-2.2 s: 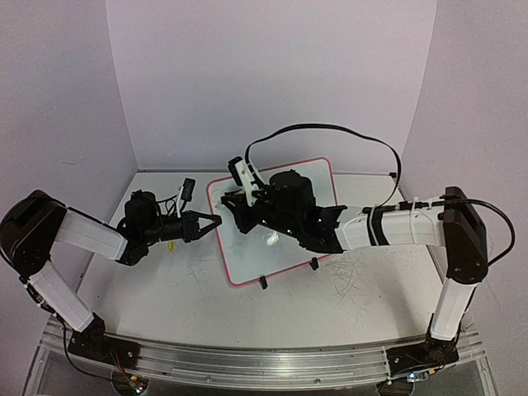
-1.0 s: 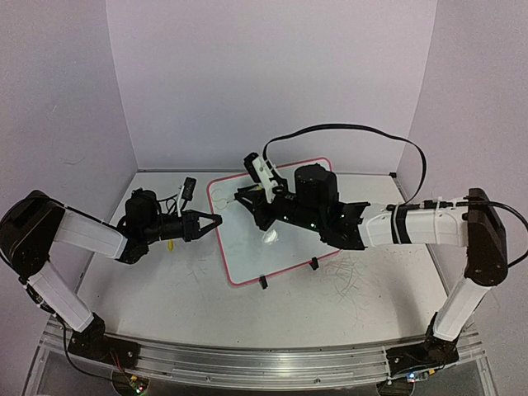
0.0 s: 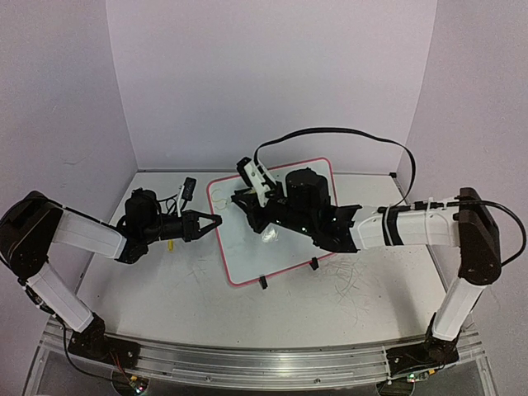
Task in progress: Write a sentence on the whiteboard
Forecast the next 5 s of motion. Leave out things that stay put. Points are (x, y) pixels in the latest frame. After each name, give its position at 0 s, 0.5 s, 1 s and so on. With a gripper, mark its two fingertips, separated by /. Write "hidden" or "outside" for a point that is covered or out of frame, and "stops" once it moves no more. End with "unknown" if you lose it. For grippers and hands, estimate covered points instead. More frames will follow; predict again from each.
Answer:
white marker with yellow end: (239, 196) (240, 193) (241, 190) (240, 191) (241, 198) (241, 198) (243, 193) (245, 191) (247, 195) (248, 189) (250, 190)
robot's right gripper: (233, 197)/(235, 195) (236, 195)/(238, 193) (235, 189)/(237, 187) (236, 190)/(238, 188) (237, 200)/(239, 198) (236, 197)/(239, 195) (239, 189)/(241, 187) (242, 193)/(245, 192) (243, 195)/(245, 193) (244, 185)/(247, 184) (247, 191)/(250, 190)

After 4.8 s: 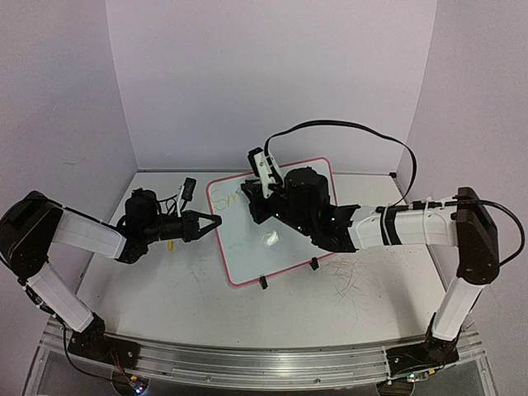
white marker with yellow end: (248, 186) (252, 194) (253, 195) (258, 190) (265, 182) (257, 184) (256, 181) (256, 184) (262, 184) (259, 185) (257, 186)
robot's right gripper: (245, 185)/(247, 184) (248, 194)/(251, 192) (249, 194)/(251, 193) (250, 194)/(253, 193) (262, 180)/(265, 179) (250, 184)/(252, 183) stops

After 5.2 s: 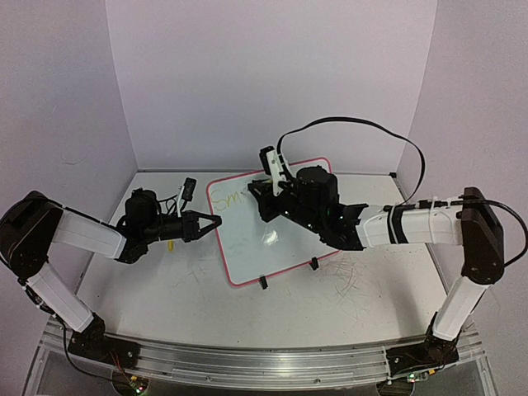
white marker with yellow end: (257, 186) (257, 187) (256, 197) (258, 187) (260, 176) (259, 180) (259, 187) (264, 191) (267, 186) stops
robot's right gripper: (251, 185)/(253, 184) (251, 187)/(254, 185) (251, 197)/(254, 196) (258, 178)/(261, 177) (254, 175)/(257, 174) (253, 176)/(256, 175) (254, 186)/(256, 185) (257, 192)/(260, 191) (263, 185)/(266, 184) (260, 188)/(262, 187) (264, 185)/(266, 184)

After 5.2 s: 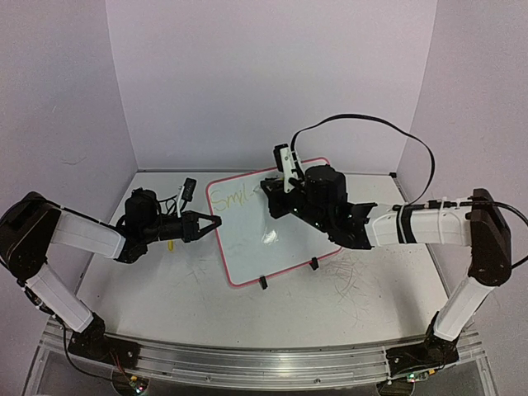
white marker with yellow end: (268, 183) (267, 181) (266, 185) (274, 191) (288, 191) (288, 190) (274, 194) (275, 194) (276, 192) (274, 189) (275, 187)
robot's right gripper: (264, 183)/(266, 182) (261, 180)/(264, 179) (261, 186)/(263, 185) (263, 191)/(265, 190) (292, 170)/(294, 169) (274, 195)/(277, 193) (267, 195)/(269, 194) (269, 194)/(271, 193) (269, 194)/(272, 193) (268, 189)/(271, 188) (270, 187)/(272, 186)

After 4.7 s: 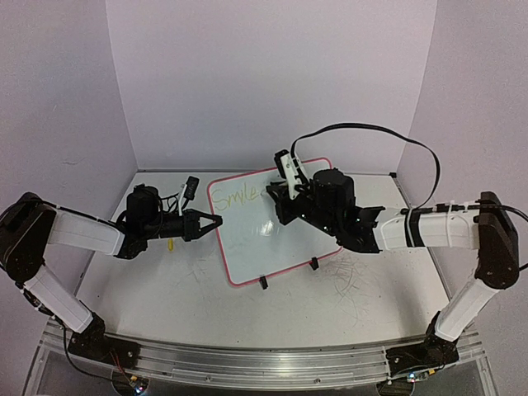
white marker with yellow end: (274, 187) (275, 188) (278, 190) (296, 172) (283, 174) (280, 174) (280, 176) (281, 185) stops
robot's right gripper: (268, 188)/(271, 187) (270, 187)/(273, 186) (274, 188)/(277, 187) (287, 177)/(289, 176) (276, 174)/(278, 173) (275, 175)/(277, 174) (275, 175)/(277, 174) (277, 191)/(279, 189) (276, 181)/(278, 180) (279, 179)/(282, 178) (277, 189)/(279, 188)

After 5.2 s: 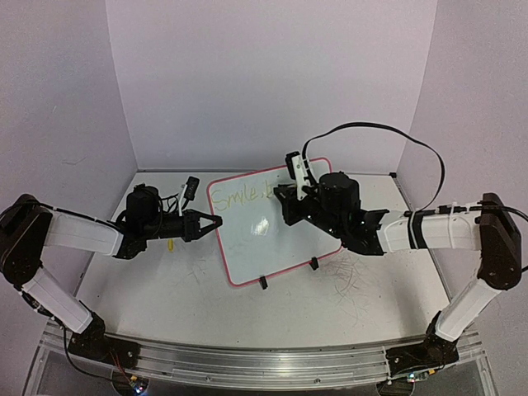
white marker with yellow end: (281, 190) (296, 180) (291, 184) (292, 181) (293, 177) (292, 176) (303, 172) (315, 168) (327, 168) (331, 174) (325, 177)
robot's left gripper: (220, 221)/(221, 222) (220, 221)/(221, 222) (220, 221)/(221, 222) (220, 221)/(221, 222) (220, 221)/(221, 222) (220, 221)/(221, 222) (220, 221)/(221, 222) (220, 222)/(221, 222) (212, 222)/(218, 224) (208, 218)/(217, 219) (209, 224)/(217, 224)
robot's right gripper: (277, 189)/(279, 188) (289, 180)/(291, 179) (284, 184)/(286, 183) (289, 180)/(291, 180) (287, 176)/(290, 175) (284, 180)/(287, 179) (287, 186)/(289, 185) (303, 174)/(306, 173) (319, 174)/(321, 173) (321, 177)/(324, 176) (313, 178)/(316, 177)

